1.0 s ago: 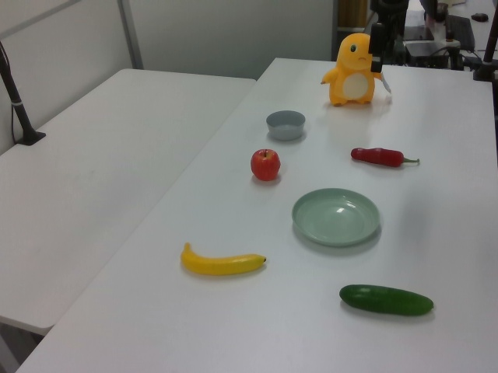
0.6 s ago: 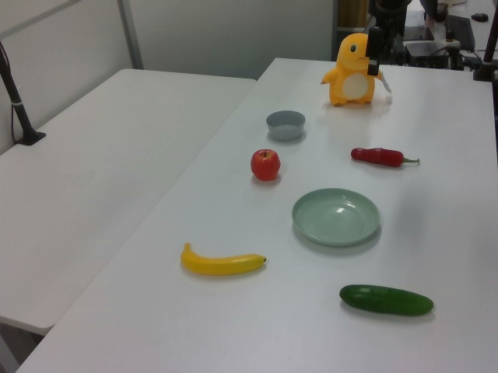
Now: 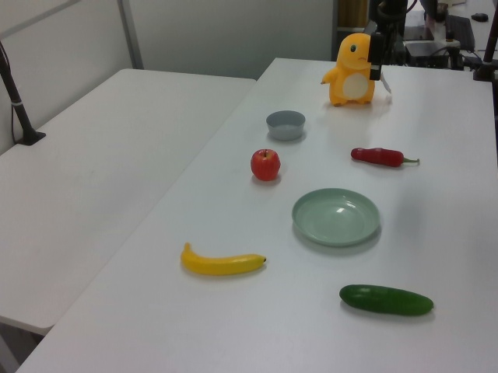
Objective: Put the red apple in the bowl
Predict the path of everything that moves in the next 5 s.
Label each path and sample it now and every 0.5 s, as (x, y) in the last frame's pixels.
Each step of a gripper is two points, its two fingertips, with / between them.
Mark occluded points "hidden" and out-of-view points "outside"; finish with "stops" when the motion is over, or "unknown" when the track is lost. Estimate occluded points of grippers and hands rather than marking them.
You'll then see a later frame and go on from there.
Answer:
red apple: (265, 166) (265, 166) (265, 166) (265, 166) (265, 166) (265, 166) (261, 160) (267, 118) (284, 108) (292, 112) (290, 119)
gripper: (385, 66)/(375, 81) (331, 80)/(314, 91) (290, 114)/(270, 124) (276, 142)/(256, 153) (274, 151)/(255, 165) (271, 158)/(257, 173) (267, 154)/(254, 166) (274, 113)/(260, 123) (293, 102)/(277, 110) (300, 107)/(284, 115) (302, 106)/(282, 117)

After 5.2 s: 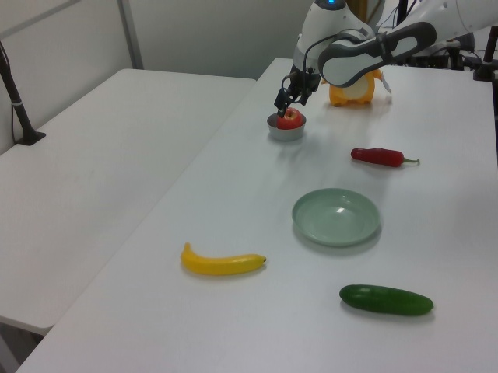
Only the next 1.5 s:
gripper: (302, 105)/(281, 117) (305, 90)/(284, 101) (340, 76)/(322, 90) (370, 79)/(357, 95)

